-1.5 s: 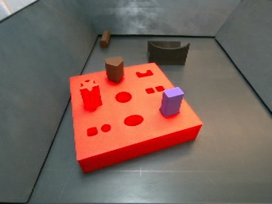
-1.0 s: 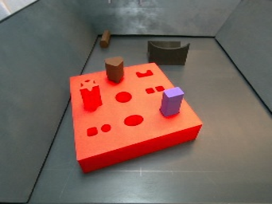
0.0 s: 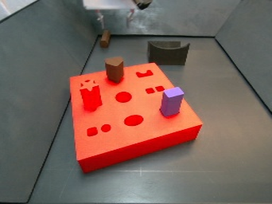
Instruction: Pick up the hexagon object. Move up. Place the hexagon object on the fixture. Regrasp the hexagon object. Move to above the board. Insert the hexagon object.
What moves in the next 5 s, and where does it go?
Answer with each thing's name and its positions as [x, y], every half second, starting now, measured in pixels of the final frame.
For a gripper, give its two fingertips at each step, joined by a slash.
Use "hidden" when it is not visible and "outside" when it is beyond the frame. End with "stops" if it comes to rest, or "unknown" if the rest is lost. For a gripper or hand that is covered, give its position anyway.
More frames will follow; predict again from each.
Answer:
brown hexagon peg: [105, 39] [107, 39] [108, 39] [110, 39] [114, 38] [115, 37] [115, 30] [114, 19] [115, 8] [118, 4] [123, 2]
gripper: [128, 27]/[107, 28] [119, 35]/[98, 36] [122, 38]/[101, 39] [128, 43]/[108, 45] [123, 45]/[114, 46] [122, 44]/[113, 45] [122, 38]/[113, 39] [122, 29]/[113, 30] [122, 17]/[112, 18] [121, 5]/[111, 5] outside

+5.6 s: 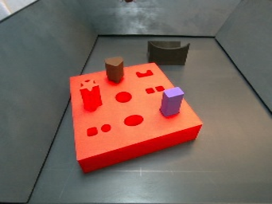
brown hexagon peg: [128, 0] [139, 0] [149, 0] [158, 2] [164, 5] [165, 18] [165, 33] [166, 38] [167, 42] stops
gripper: [136, 2]/[123, 2] [146, 3]/[134, 3] [158, 5]/[145, 5] [167, 5]/[154, 6] [176, 5]/[163, 6] [178, 17]/[165, 17] [176, 38]/[165, 37] [177, 40]/[165, 39] [186, 34]/[159, 33] [192, 10]/[162, 8] [196, 1]/outside

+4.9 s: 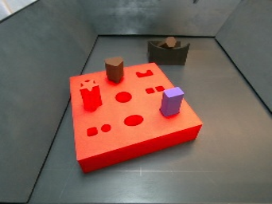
gripper: [196, 2]/outside [196, 2]/outside [194, 3]/outside [193, 2]/outside outside outside outside [183, 17]/[156, 16] [180, 34]/[155, 35] [180, 45]/[155, 46] [175, 45]/[160, 46]

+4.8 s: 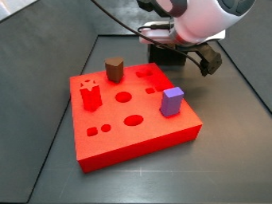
brown hexagon peg: hidden [176, 30] [180, 15] hidden hidden hidden hidden hidden hidden hidden hidden
gripper: [180, 45]/[155, 46] [177, 39]/[166, 39] [187, 16]/[174, 15] outside outside outside outside outside outside outside outside

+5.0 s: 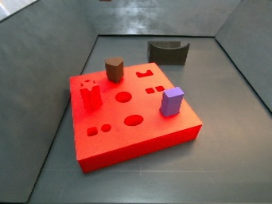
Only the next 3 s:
brown hexagon peg: hidden hidden [74, 32] [77, 46] [80, 59] [83, 66] [87, 70]
gripper: outside outside [84, 29]/[64, 28] [88, 44]/[70, 42] [91, 56]/[73, 55] [94, 61]/[78, 60] [95, 71]/[80, 68]

